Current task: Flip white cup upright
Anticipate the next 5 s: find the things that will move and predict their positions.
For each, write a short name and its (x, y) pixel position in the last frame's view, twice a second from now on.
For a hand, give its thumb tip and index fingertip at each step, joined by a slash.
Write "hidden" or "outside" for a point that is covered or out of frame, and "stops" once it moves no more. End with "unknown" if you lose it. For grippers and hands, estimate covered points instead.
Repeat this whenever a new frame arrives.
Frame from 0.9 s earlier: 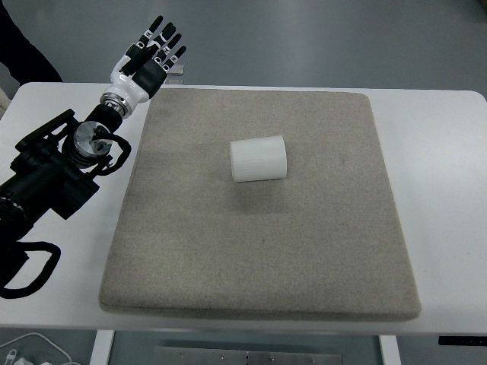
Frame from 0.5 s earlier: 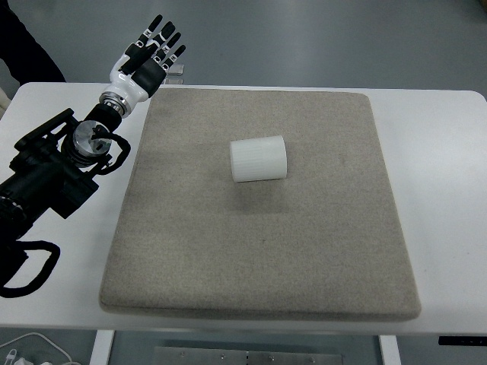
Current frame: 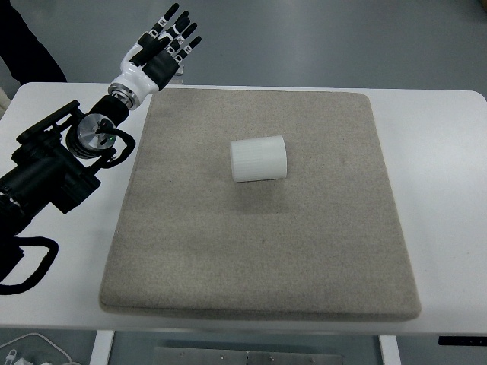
white cup: (259, 159) (259, 159) (259, 159) (259, 159) (259, 159) (257, 160) (256, 162) (254, 158) (259, 114) (245, 91) (227, 92)
black and white robot hand: (187, 21)/(177, 5) (243, 25)/(229, 1) (254, 102)/(265, 53) (261, 151)/(285, 96) (265, 170)/(293, 120) (263, 181)/(292, 134) (266, 187)/(293, 147) (268, 181)/(291, 148) (278, 127)/(292, 92) (261, 92)/(269, 57) (234, 93)/(242, 55)

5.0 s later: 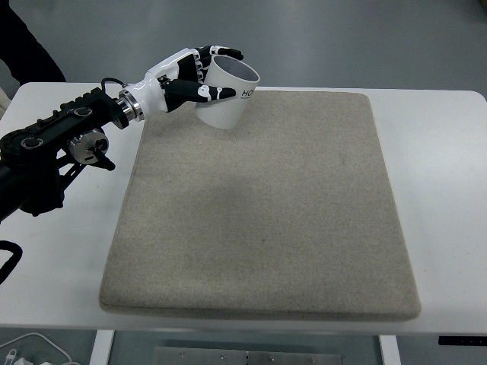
white cup: (227, 92) (219, 105) (211, 121) (212, 131) (222, 133) (225, 135) (221, 137) (217, 140) stops
black and white robot hand: (234, 93)/(242, 55) (225, 109)/(232, 68) (217, 126)/(224, 84) (219, 138)/(225, 97) (230, 140)/(234, 98) (233, 142)/(237, 99) (232, 139)/(232, 89) (232, 130)/(228, 72) (235, 107)/(230, 47) (199, 32)/(177, 0) (176, 26)/(147, 2)

